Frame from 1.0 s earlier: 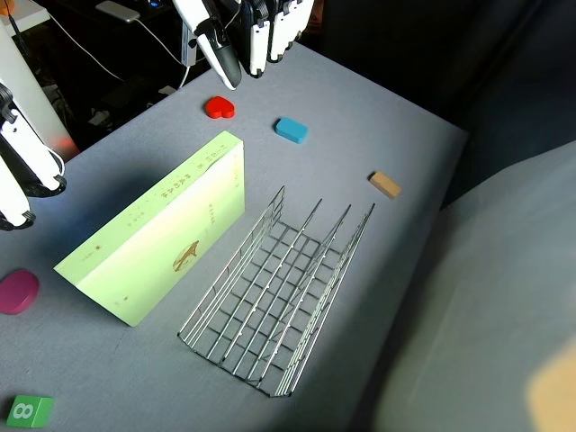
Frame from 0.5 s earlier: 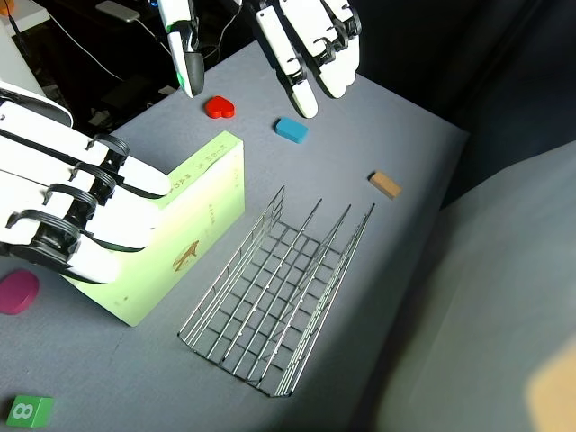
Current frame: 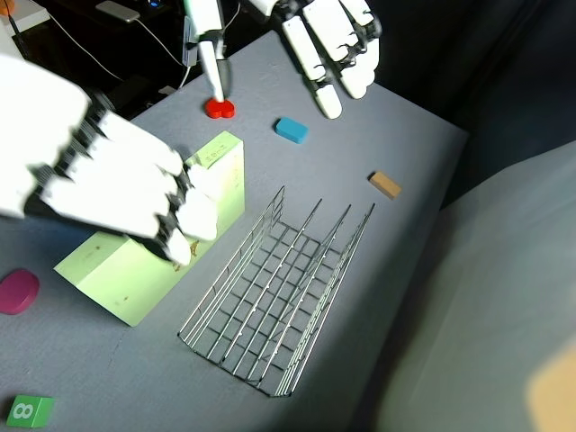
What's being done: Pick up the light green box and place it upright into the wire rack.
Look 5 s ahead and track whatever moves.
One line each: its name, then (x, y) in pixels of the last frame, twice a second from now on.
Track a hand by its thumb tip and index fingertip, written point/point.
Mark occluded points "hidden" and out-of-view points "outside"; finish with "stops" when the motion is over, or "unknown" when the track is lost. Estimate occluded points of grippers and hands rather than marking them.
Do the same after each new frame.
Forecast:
light green box: (162, 228) (162, 228) (162, 228) (162, 228) (163, 229) (154, 221) (146, 214) (156, 192) (203, 192) (227, 206) (234, 225)
left white robot hand: (135, 158)/(219, 187) (148, 158)/(251, 166) (171, 158)/(276, 180) (184, 169)/(266, 200) (187, 175)/(236, 196) (172, 162)/(225, 185) (157, 149)/(214, 173) (153, 99)/(236, 121) (178, 142)/(281, 124) (198, 164)/(293, 151) (217, 175)/(297, 172)
right white robot hand: (221, 100)/(334, 117) (258, 93)/(365, 103) (273, 86)/(378, 94) (280, 86)/(380, 97) (281, 86)/(380, 97) (284, 85)/(382, 94) (287, 83)/(384, 90) (288, 81)/(385, 88) (289, 80)/(385, 86) (287, 81)/(384, 88) (283, 81)/(380, 89)

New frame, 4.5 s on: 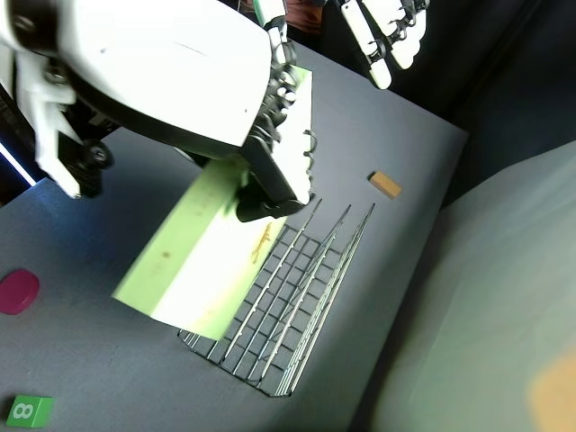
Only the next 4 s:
light green box: (227, 206) (234, 225) (242, 244) (247, 256) stops
left white robot hand: (198, 164)/(293, 151) (217, 175)/(297, 172) (236, 187)/(300, 193) (248, 194)/(302, 206) (251, 197)/(303, 208) (248, 194)/(316, 210) (209, 182)/(303, 207) (124, 165)/(225, 194) (47, 136)/(128, 171)
right white robot hand: (287, 81)/(384, 88) (283, 81)/(380, 89) (279, 81)/(376, 90) (271, 83)/(369, 94) (259, 89)/(358, 104) (241, 98)/(342, 119) (223, 109)/(325, 135) (215, 112)/(313, 140) (221, 113)/(281, 120)

